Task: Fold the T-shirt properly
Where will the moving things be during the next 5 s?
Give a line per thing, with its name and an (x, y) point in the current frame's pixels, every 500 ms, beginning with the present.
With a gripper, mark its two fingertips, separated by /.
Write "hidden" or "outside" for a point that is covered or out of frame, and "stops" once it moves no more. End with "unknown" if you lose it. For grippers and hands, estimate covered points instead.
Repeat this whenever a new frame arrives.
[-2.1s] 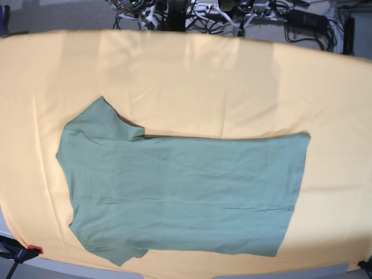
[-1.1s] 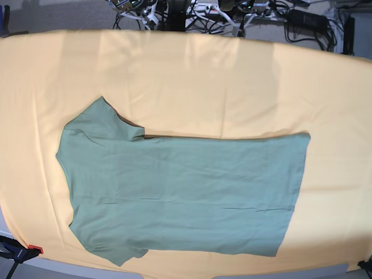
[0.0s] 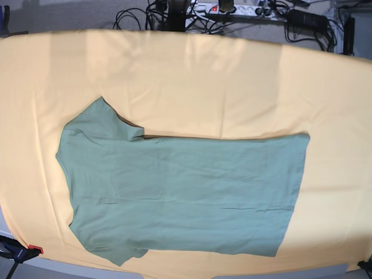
robot's left gripper: outside (269, 7)/(269, 7) (283, 45)/(282, 44) (292, 72)/(292, 71) (312, 107)/(309, 102) (306, 140)/(301, 123) (297, 147)/(295, 131) (293, 149)/(293, 148) stops
robot's right gripper: outside outside (107, 16)/(106, 17) (103, 67)/(102, 67) (118, 85)/(118, 85) (119, 84)/(118, 85) (124, 82)/(123, 82) (134, 77)/(133, 78) (104, 93)/(82, 106) (97, 109)/(78, 121) (88, 128)/(71, 139)

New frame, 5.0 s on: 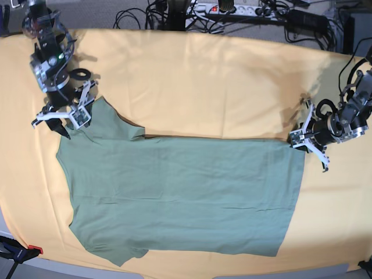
green T-shirt: (174, 189) (174, 189) (169, 186) (163, 181) (154, 166) (149, 139) (151, 119) (151, 115) (151, 113) (151, 116) (152, 125)
robot's left gripper: (293, 149)/(292, 147) (293, 149)/(293, 147) (295, 154)/(295, 153) (286, 146)/(286, 144) (281, 137)/(280, 135) (277, 90)/(277, 88) (277, 53)/(277, 52) (279, 49)/(280, 47) (279, 50)/(280, 49) (268, 72)/(269, 71) (266, 88)/(266, 87)
robot's right gripper: (88, 128)/(71, 139) (90, 129)/(78, 138) (75, 142)/(73, 143) (57, 135)/(56, 136) (47, 104)/(46, 105) (40, 74)/(39, 75) (44, 51)/(43, 52) (42, 51)/(41, 52) (39, 51)/(39, 52) (52, 68)/(51, 70) (42, 93)/(41, 94)

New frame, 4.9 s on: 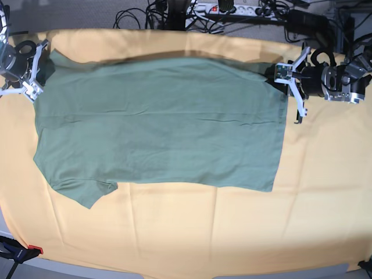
green T-shirt: (152, 124) (152, 128) (152, 130) stops
robot's left gripper: (267, 84)/(267, 83) (269, 96)/(269, 94) (271, 114)/(271, 113) (270, 122)/(270, 121) (267, 125)/(267, 124) (267, 143)/(266, 135) (266, 129)/(266, 115) (267, 128)/(267, 114) (265, 127)/(264, 113) (264, 129)/(263, 109) (271, 109)/(272, 89)
robot's right gripper: (42, 88)/(41, 89) (40, 99)/(39, 100) (45, 98)/(44, 98) (43, 103)/(42, 104) (42, 106)/(41, 106) (40, 108)/(33, 113) (54, 87)/(43, 100) (46, 68)/(35, 81) (43, 75)/(32, 87) (33, 85)/(32, 86) (33, 85)/(32, 86)

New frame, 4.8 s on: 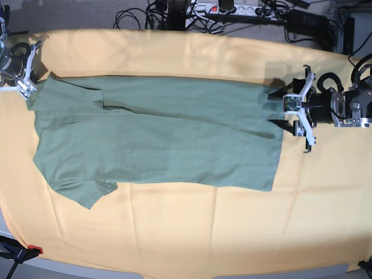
green T-shirt: (150, 133) (150, 133) (150, 133) (148, 132) (146, 130) (145, 127) (144, 114) (143, 98) (143, 94) stops
robot's left gripper: (271, 123)/(271, 103) (273, 103)/(275, 85) (266, 104)/(267, 86) (276, 110)/(278, 94) (275, 107)/(276, 106) (273, 107)/(273, 106) (276, 80)/(276, 79) (279, 69)/(279, 68) (274, 70)/(277, 52) (279, 107)/(278, 82) (301, 172)/(286, 161)
robot's right gripper: (33, 85)/(32, 86) (33, 85)/(32, 86) (33, 85)/(32, 86) (33, 85)/(32, 86) (36, 82)/(35, 83) (24, 82)/(23, 83) (28, 63)/(27, 64) (24, 39)/(23, 41) (27, 35)/(21, 44) (16, 67)/(6, 82) (7, 85)/outside

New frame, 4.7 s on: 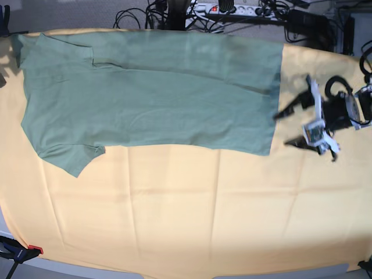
green T-shirt: (144, 92) (144, 92) (144, 92) (144, 92) (144, 93) (144, 93) (144, 93) (144, 93) (144, 98) (146, 117) (147, 132)
robot's left gripper: (286, 144)/(277, 121) (298, 159)/(286, 153) (283, 157)/(270, 154) (267, 148)/(256, 141) (256, 152)/(256, 151) (254, 153)/(253, 153) (254, 153)/(253, 152) (254, 153)/(253, 152) (254, 160)/(254, 160) (251, 187)/(250, 186) (248, 184)/(247, 184)
robot's right gripper: (6, 84)/outside (8, 85)/outside (9, 87)/outside (10, 89)/outside (14, 105)/(1, 119) (19, 146)/(6, 149) (25, 165)/(18, 159) (49, 161)/(43, 156) (40, 170)/(39, 169) (40, 181)/(39, 180) (49, 186)/(48, 186)

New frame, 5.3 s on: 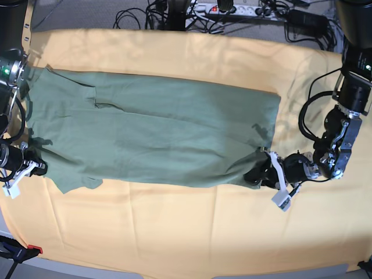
green T-shirt: (147, 131) (144, 121) (144, 121) (144, 119) (141, 113) (140, 112) (140, 112) (140, 112) (140, 111) stops
robot's left gripper: (250, 181)/(249, 181) (247, 164)/(247, 163) (248, 147)/(248, 147) (258, 169)/(258, 168) (251, 138)/(251, 137) (253, 132)/(252, 131) (252, 115)/(248, 105) (252, 113)/(247, 104) (252, 113)/(248, 104) (252, 113)/(248, 104) (253, 117)/(248, 107)
robot's right gripper: (47, 177)/(45, 177) (38, 170)/(37, 170) (36, 156)/(35, 156) (36, 165)/(35, 165) (36, 158)/(34, 158) (41, 149)/(39, 149) (40, 168)/(30, 166) (65, 166)/(52, 166) (78, 161)/(69, 160) (62, 164)/(61, 164) (57, 157)/(57, 156)

